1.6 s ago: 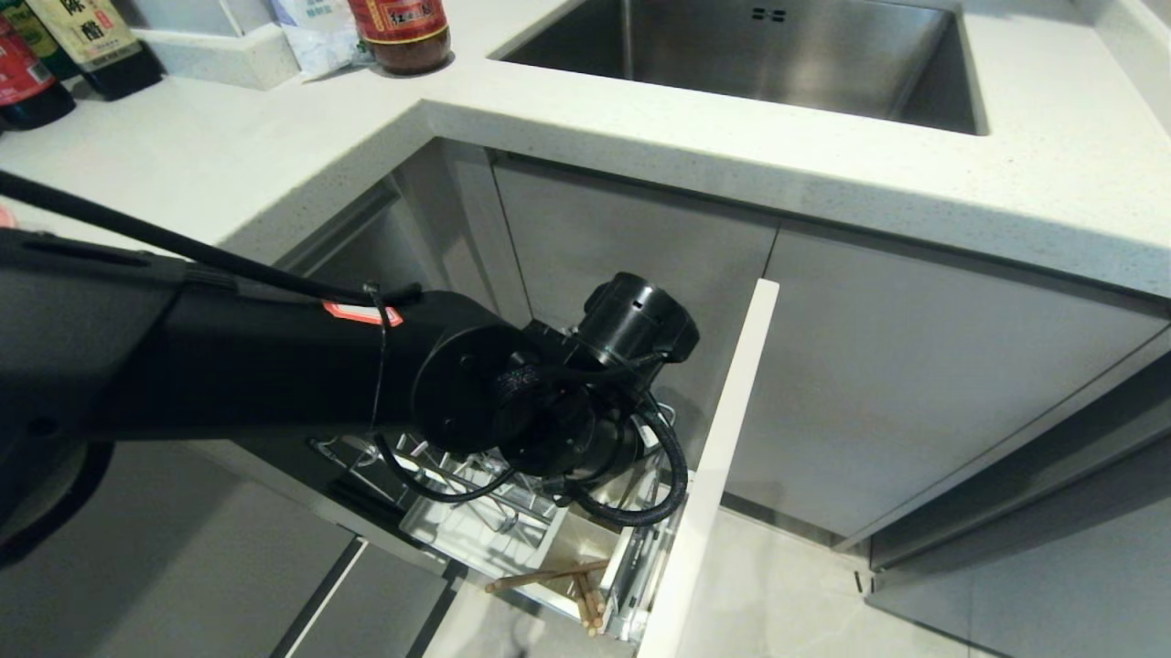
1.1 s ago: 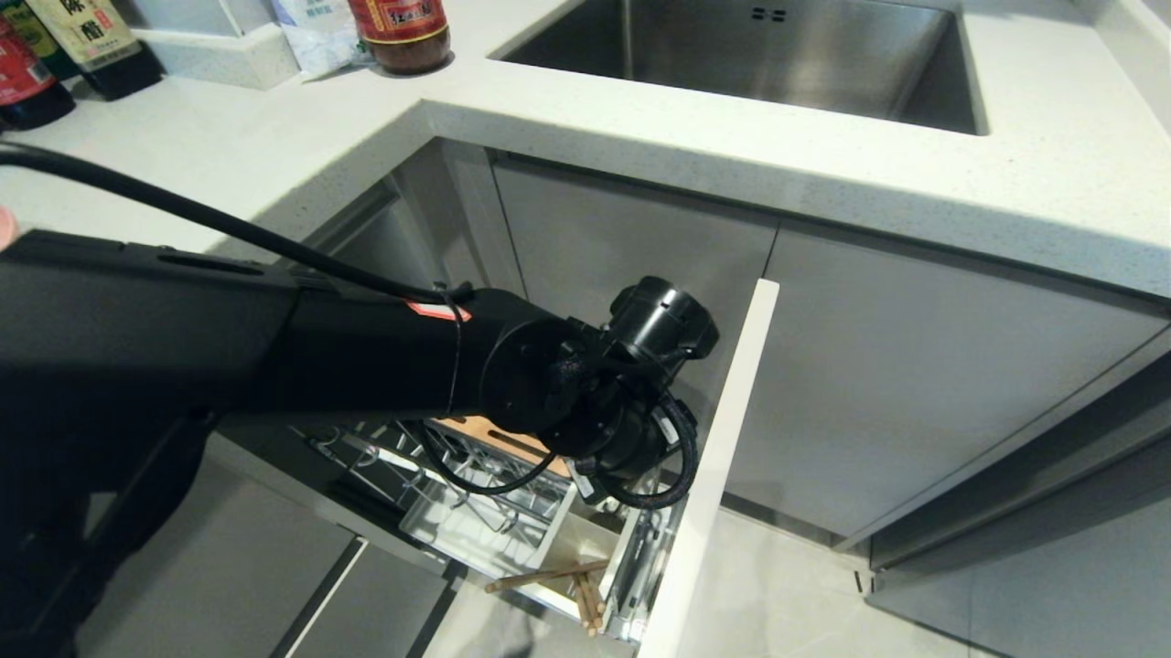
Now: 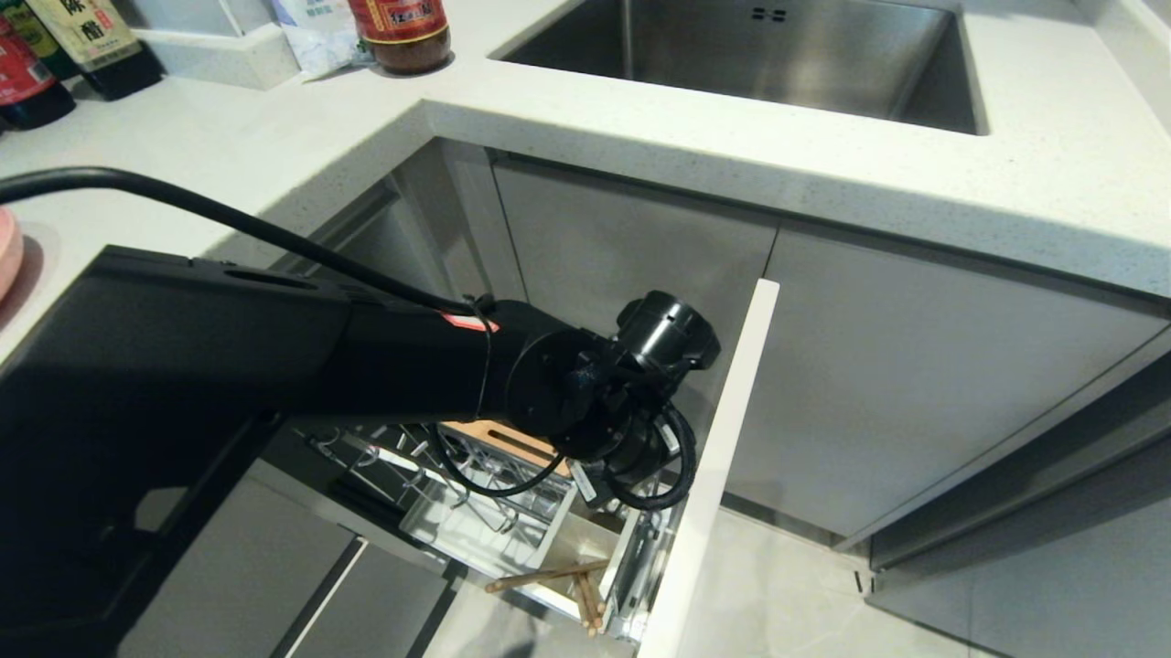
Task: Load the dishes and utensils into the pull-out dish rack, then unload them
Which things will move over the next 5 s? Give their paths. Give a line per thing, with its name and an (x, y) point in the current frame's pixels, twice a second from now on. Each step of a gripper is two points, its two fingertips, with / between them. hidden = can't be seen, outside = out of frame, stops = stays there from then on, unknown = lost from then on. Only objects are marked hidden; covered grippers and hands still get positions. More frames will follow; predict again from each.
robot's left gripper: (620, 484)/(687, 442) (656, 467)/(657, 466) (654, 470)/(655, 469) (629, 473)/(675, 445) (614, 482)/(683, 440) (608, 486)/(684, 439) (620, 480)/(674, 447) (647, 465)/(648, 464) (648, 463)/(649, 463) (641, 439)/(642, 438) (598, 442)/(647, 417)

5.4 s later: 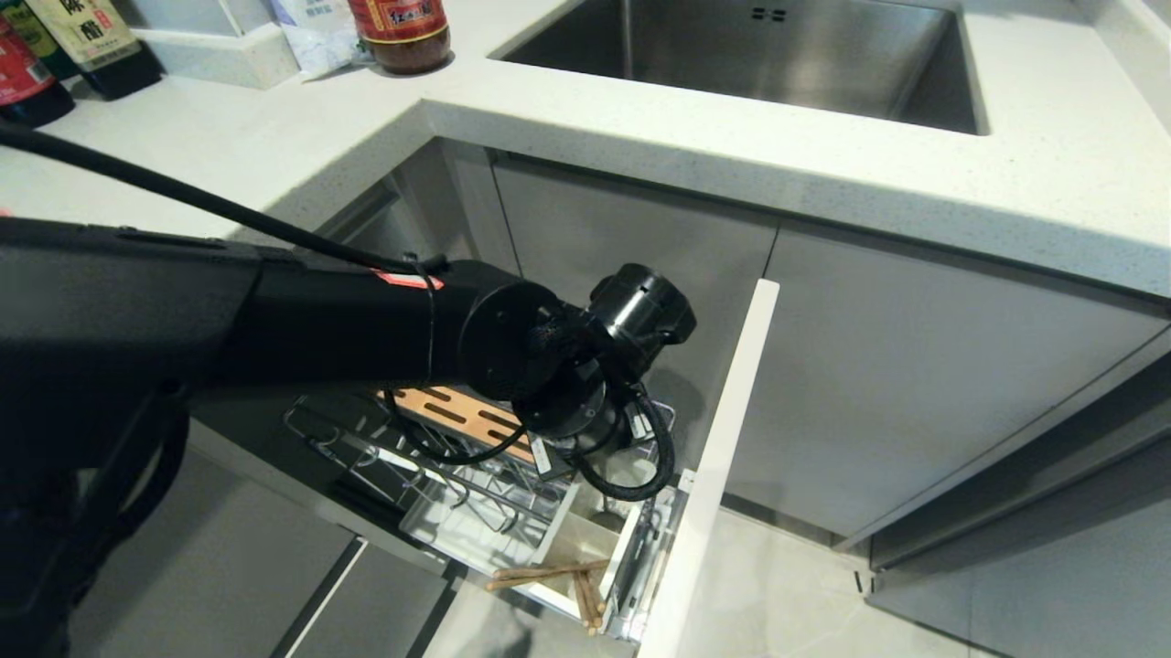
metal spoon: (606, 497) (606, 497) (606, 497) (606, 497) (606, 497) (603, 493) (601, 467) (598, 430) (548, 354) (439, 231) (247, 95)
robot's left gripper: (576, 457)/(649, 429) (566, 457)/(648, 433) (563, 447)/(647, 421) (561, 444)/(645, 418) (579, 434)/(619, 422) (594, 430)/(607, 427) (594, 398)/(608, 393) (570, 350)/(585, 344) (517, 286)/(534, 277) (369, 147)/(387, 131) outside

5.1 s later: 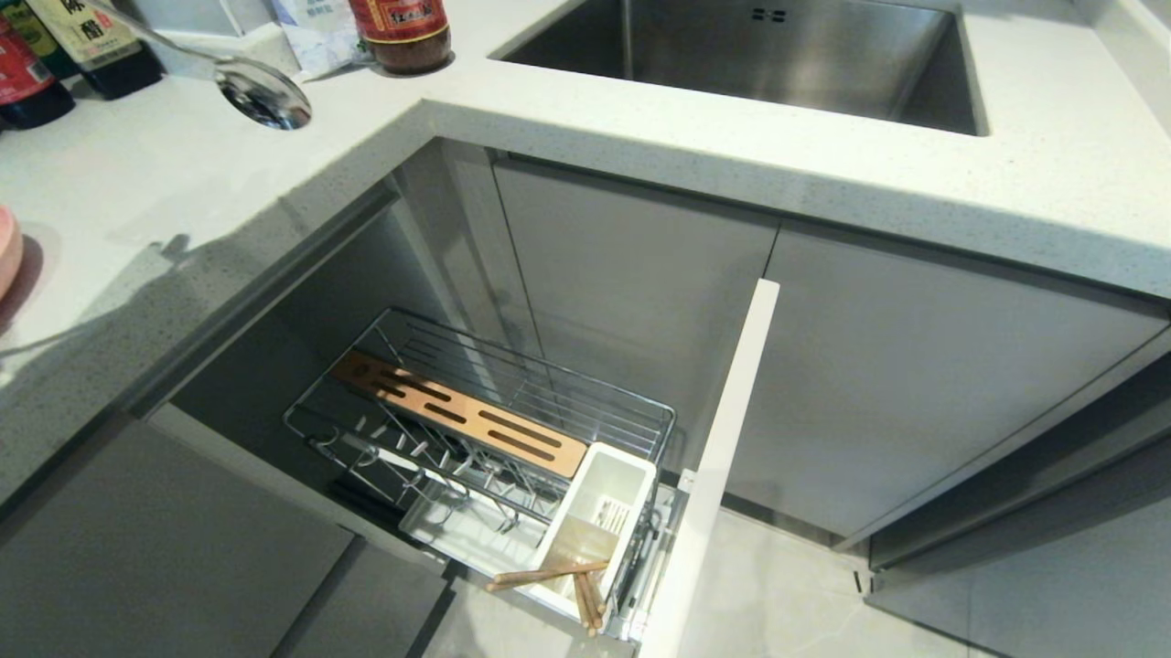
metal spoon: (192, 58) (26, 35) hidden hidden hidden hidden hidden hidden hidden hidden hidden

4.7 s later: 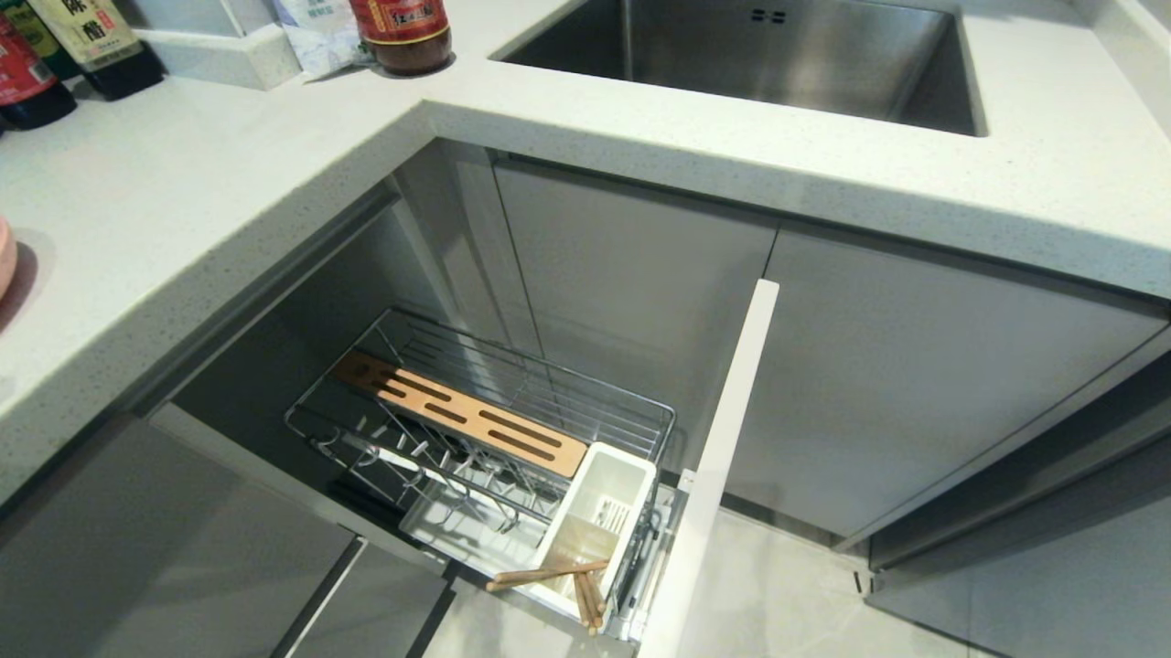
robot's left gripper: outside outside outside outside outside outside outside (223, 135)/(226, 134) (344, 344)/(346, 344) (395, 514)/(398, 514) (449, 584)/(455, 585)

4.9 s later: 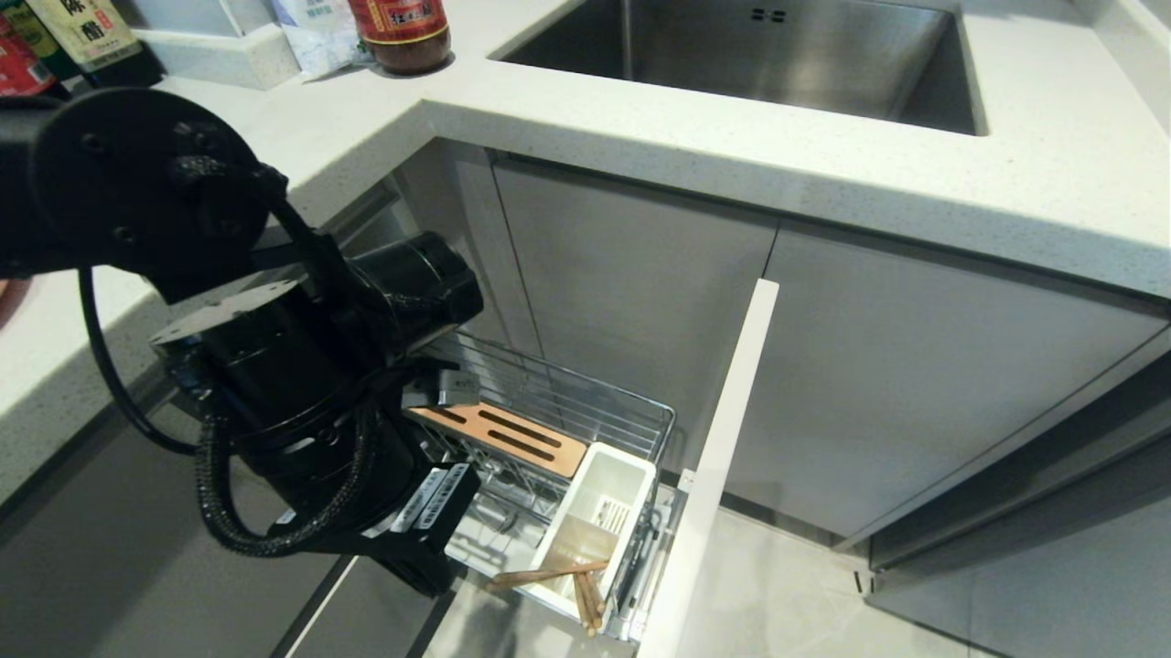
wooden chopstick: (549, 574) (549, 574) (549, 574) (549, 574) (549, 574) (549, 572) (549, 572) (548, 570) (545, 565) (531, 555) (516, 540)
robot's left gripper: (443, 587)/(445, 587) (446, 576)/(511, 574) (449, 605)/(542, 601) (437, 632)/(541, 635) (452, 633)/(557, 635) (468, 631)/(575, 624) (473, 630)/(572, 624) (522, 622)/(530, 622) (521, 620)/(529, 619) (508, 612)/(517, 611) (489, 590)/(498, 590)

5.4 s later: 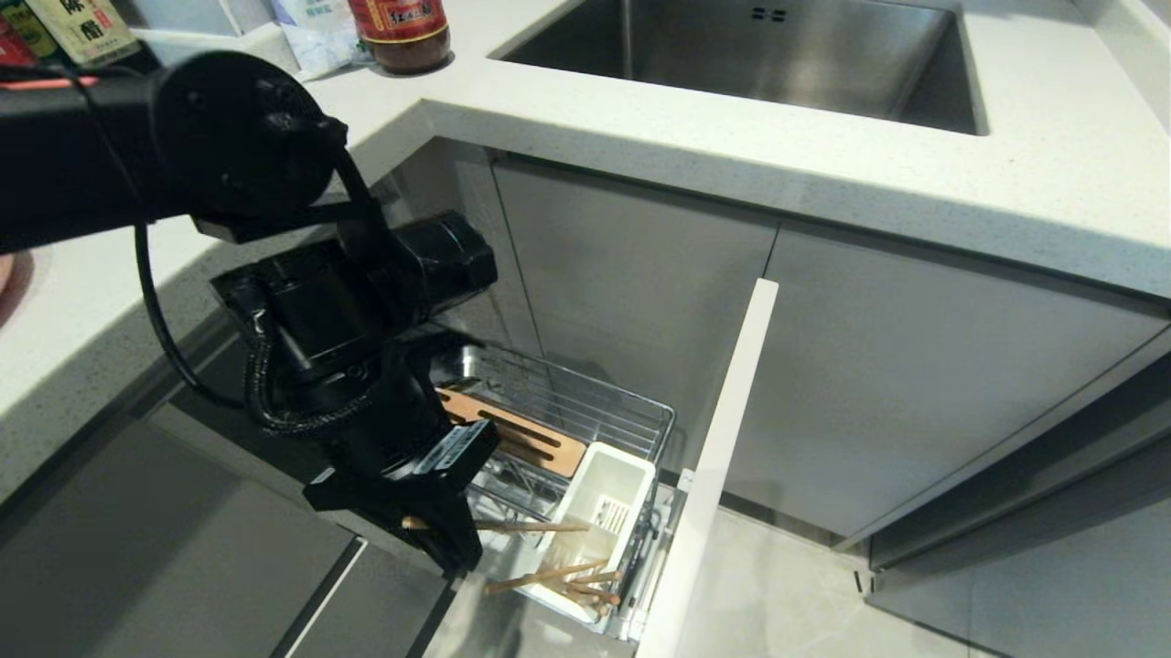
wooden chopstick: (494, 525) (415, 483) (267, 382) (82, 103) hidden hidden hidden hidden hidden hidden hidden
robot's left gripper: (465, 566)/(475, 566) (393, 535)/(402, 537) (171, 471)/(179, 472) outside outside outside outside outside outside outside outside

